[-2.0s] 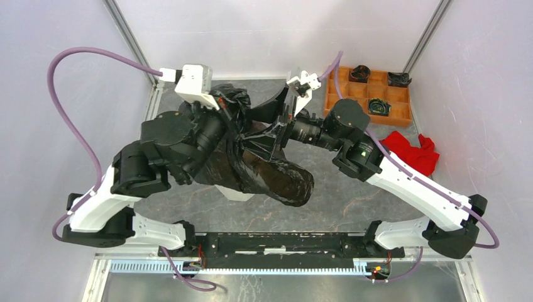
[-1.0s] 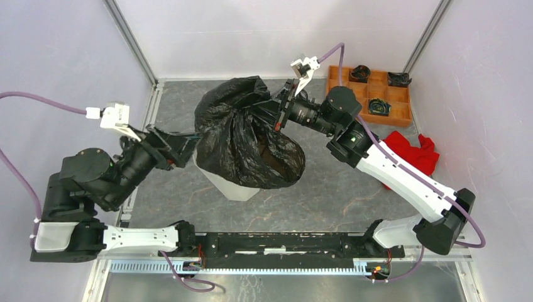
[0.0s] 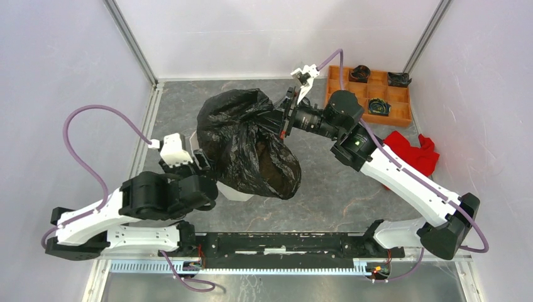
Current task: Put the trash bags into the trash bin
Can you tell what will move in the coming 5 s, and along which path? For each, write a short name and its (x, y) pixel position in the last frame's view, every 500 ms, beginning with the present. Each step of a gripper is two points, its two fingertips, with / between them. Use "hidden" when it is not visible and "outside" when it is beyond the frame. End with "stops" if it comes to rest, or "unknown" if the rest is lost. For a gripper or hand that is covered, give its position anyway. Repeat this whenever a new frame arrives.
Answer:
black trash bag: (247, 143) (270, 142) (298, 146) (301, 149) (303, 150) (296, 146) (286, 145) (285, 153) (290, 151) stops
white trash bin: (232, 155) (270, 157) (293, 158) stops
robot's left gripper: (193, 166)/(213, 161) (235, 163)/(243, 161) (255, 165)/(274, 163) (243, 149)/(267, 152) (274, 145)/(296, 151) (265, 141)/(265, 141) (251, 148)/(251, 148) (264, 163)/(264, 163) (265, 126)/(265, 126) (269, 128)/(269, 128) (263, 128)/(263, 128)
robot's right gripper: (251, 115)/(251, 115) (260, 106)/(260, 106) (276, 119)/(276, 119) (282, 129)/(282, 129) (285, 123)/(285, 122) (288, 137)/(302, 120) (305, 109)/(326, 93) (275, 110)/(286, 103) (285, 137)/(289, 133) (280, 147)/(284, 144) (286, 130)/(302, 119)

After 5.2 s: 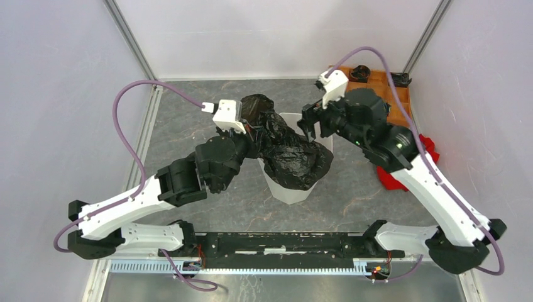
black trash bag: (288, 148) (287, 148) (290, 147) (292, 146) (294, 144) (293, 142) (294, 144) (296, 143) (298, 142) (306, 147) (304, 150)
robot's left gripper: (261, 127)/(261, 127) (264, 125)/(264, 125) (270, 118)/(270, 118) (283, 120)/(283, 120) (282, 138)/(282, 138) (276, 135)/(276, 135) (283, 140)/(283, 140) (275, 137)/(297, 146) (233, 123)/(260, 128) (278, 119)/(297, 123) (297, 145)/(309, 147)
robot's right gripper: (300, 121)/(321, 108) (318, 158)/(334, 136) (299, 181)/(305, 156) (290, 150)/(297, 144) (293, 156)/(308, 144) (307, 138)/(329, 121) (294, 132)/(312, 117) (316, 120)/(316, 120) (342, 127)/(342, 127) (344, 128)/(344, 128) (340, 126)/(340, 126)

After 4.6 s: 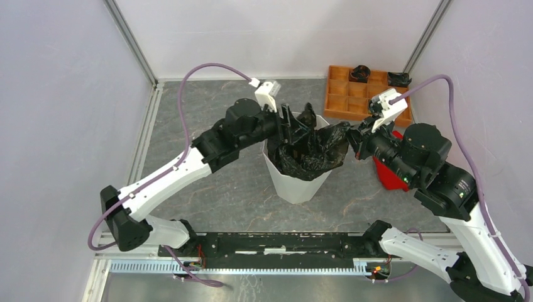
black trash bag: (309, 148) (302, 151) (302, 151) (305, 150) (305, 148) (303, 148) (298, 156) (294, 162) (294, 163) (293, 161) (284, 156)
robot's left gripper: (295, 127)/(308, 130) (285, 145)/(300, 146) (271, 131)/(291, 134) (276, 148)/(293, 153) (266, 158)/(281, 162) (274, 163)/(274, 163) (263, 185)/(263, 185) (240, 172)/(254, 175) (273, 148)/(292, 158) (270, 146)/(271, 146) (235, 146)/(235, 146)
robot's right gripper: (343, 127)/(343, 127) (334, 130)/(334, 130) (327, 133)/(327, 133) (334, 125)/(334, 125) (336, 125)/(336, 125) (339, 127)/(339, 127) (338, 152)/(338, 152) (339, 158)/(339, 158) (339, 157)/(339, 157) (343, 158)/(344, 157) (341, 164)/(343, 163)

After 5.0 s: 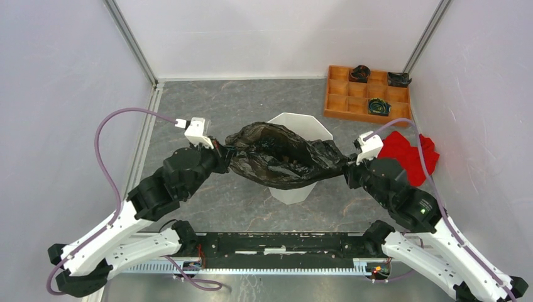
black trash bag: (284, 156) (288, 160) (287, 159) (284, 158) (284, 156) (287, 152) (291, 145) stops
robot's left gripper: (235, 147)/(235, 147) (236, 153)/(242, 153) (213, 157)/(234, 159) (233, 131)/(258, 139) (255, 128)/(275, 138) (257, 120)/(260, 121) (253, 110)/(253, 110) (253, 113)/(253, 113) (249, 125)/(249, 125) (245, 132)/(245, 132) (235, 134)/(245, 133)
robot's right gripper: (341, 164)/(343, 163) (338, 160)/(357, 154) (343, 177)/(365, 158) (317, 167)/(327, 150) (318, 151)/(318, 151) (327, 132)/(327, 132) (320, 113)/(320, 113) (318, 102)/(318, 102) (315, 99)/(316, 99) (340, 100)/(354, 96) (341, 127)/(355, 124)

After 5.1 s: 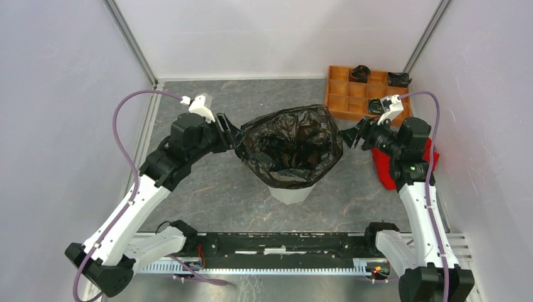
robot's left gripper: (231, 136)/(244, 133) (239, 140)/(242, 140) (244, 159)/(244, 159) (249, 166)/(249, 166) (252, 172)/(252, 172) (251, 174)/(251, 174) (242, 175)/(252, 177) (247, 181)/(256, 181) (265, 196)/(279, 196) (255, 200)/(270, 201) (255, 188)/(272, 187)
robot's right gripper: (339, 131)/(353, 129) (336, 139)/(346, 137) (330, 143)/(330, 143) (326, 146)/(326, 146) (327, 147)/(327, 147) (334, 145)/(345, 142) (322, 177)/(336, 167) (317, 181)/(325, 174) (314, 182)/(322, 178) (315, 198)/(327, 194) (313, 190)/(325, 183)

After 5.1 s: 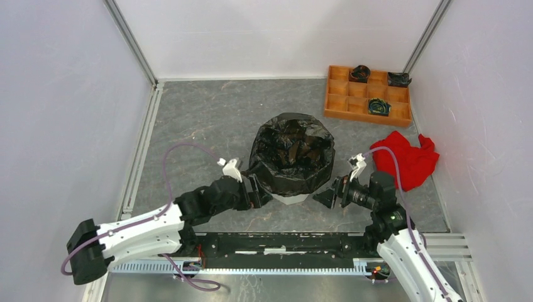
black trash bag: (292, 154) (291, 155) (291, 155) (291, 155) (291, 154) (291, 154) (284, 155) (236, 150) (198, 150) (185, 152) (184, 152)
white trash bin: (295, 158) (295, 158) (295, 158) (295, 158) (295, 158) (294, 158) (288, 157) (238, 154) (199, 154) (186, 155) (186, 155)
robot's left gripper: (253, 198)/(271, 196) (244, 193)/(258, 193) (272, 127)/(290, 131) (295, 152)/(302, 154) (290, 165)/(296, 167) (292, 156)/(304, 160) (294, 133)/(317, 141) (233, 113)/(259, 122) (205, 127)/(230, 136) (193, 132)/(217, 140) (190, 135)/(214, 144)
robot's right gripper: (313, 196)/(325, 190) (323, 185)/(339, 177) (330, 162)/(340, 160) (321, 171)/(326, 170) (323, 173)/(328, 172) (322, 177)/(329, 174) (315, 173)/(328, 169) (269, 182)/(279, 170) (219, 197)/(226, 181) (236, 154)/(248, 146) (200, 136)/(211, 133)

